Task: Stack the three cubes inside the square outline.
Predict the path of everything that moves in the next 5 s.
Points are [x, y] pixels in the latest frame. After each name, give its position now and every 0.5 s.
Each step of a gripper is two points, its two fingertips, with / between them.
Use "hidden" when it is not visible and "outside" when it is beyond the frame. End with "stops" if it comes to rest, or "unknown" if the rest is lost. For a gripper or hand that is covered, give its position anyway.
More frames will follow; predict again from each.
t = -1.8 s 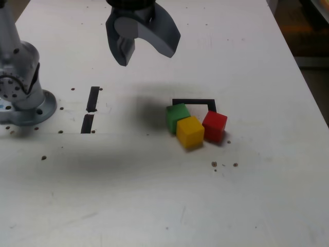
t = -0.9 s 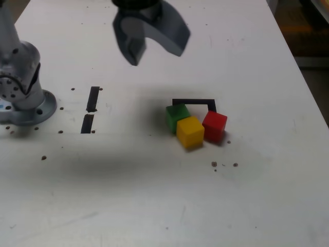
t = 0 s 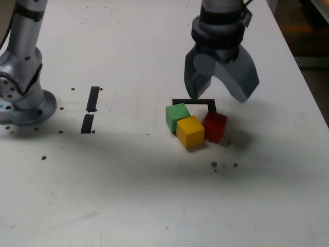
red cube: [214, 127] [214, 127] [214, 127] [214, 127] [214, 127] [214, 127] [214, 127] [214, 127] [210, 125] [201, 116] [194, 97]
yellow cube: [190, 132] [188, 134] [169, 150] stops
green cube: [178, 118] [178, 118] [168, 117] [164, 116] [161, 116] [158, 115] stops
gripper: [248, 113]/[204, 94] [249, 137]/[205, 117] [231, 151]/[184, 132] [219, 133]/[171, 121] [237, 114]/[192, 98] [241, 133]/[199, 114] [240, 137]/[201, 119] [216, 137]/[200, 128] [191, 127]/[187, 125] [193, 120]/[190, 118] [186, 102]/[183, 100]

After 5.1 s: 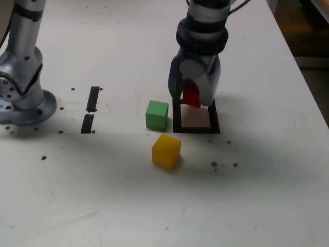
red cube: [193, 94] [197, 99] [193, 106] [192, 108] stops
gripper: [188, 98]/[185, 96] [190, 106]/[187, 105] [191, 111]/[187, 111] [201, 117]/[187, 114] [218, 123]/[179, 113] [210, 88]/[166, 79] [184, 107]/[141, 88] [181, 148]/[141, 122] [189, 168]/[149, 142] [179, 174]/[152, 155] [161, 163]/[158, 161]

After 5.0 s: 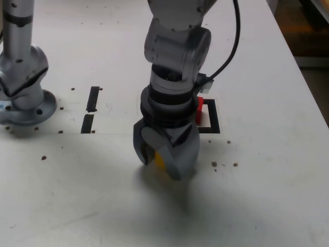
yellow cube: [167, 153] [161, 122] [183, 83] [189, 80] [191, 87] [194, 92] stops
gripper: [161, 163]/[158, 161] [147, 125]/[145, 124] [180, 87]/[177, 86] [198, 94]/[194, 94] [200, 102]/[193, 101] [210, 107]/[189, 104] [223, 110]/[187, 104] [220, 94]/[178, 87] [165, 82]/[121, 70] [169, 107]/[126, 91] [176, 127]/[135, 110]

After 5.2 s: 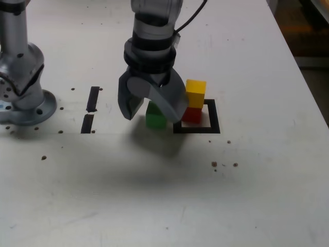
green cube: [157, 115] [157, 115] [155, 114] [148, 98] [157, 66] [182, 60] [193, 69] [197, 75] [199, 78] stops
gripper: [176, 131]/[136, 115] [168, 133]/[136, 119] [155, 131]/[138, 123] [141, 118]/[134, 115] [149, 79]/[141, 77] [187, 72]/[179, 69] [192, 85]/[182, 82] [204, 92]/[187, 88] [222, 99]/[186, 88] [227, 83]/[182, 72] [170, 67]/[122, 56]

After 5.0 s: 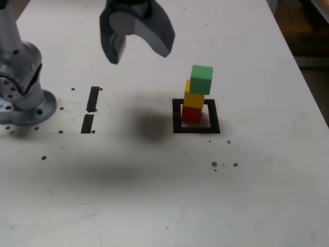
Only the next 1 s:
gripper: [170, 67]/[122, 56] [150, 89]/[105, 80] [151, 102]/[107, 94]

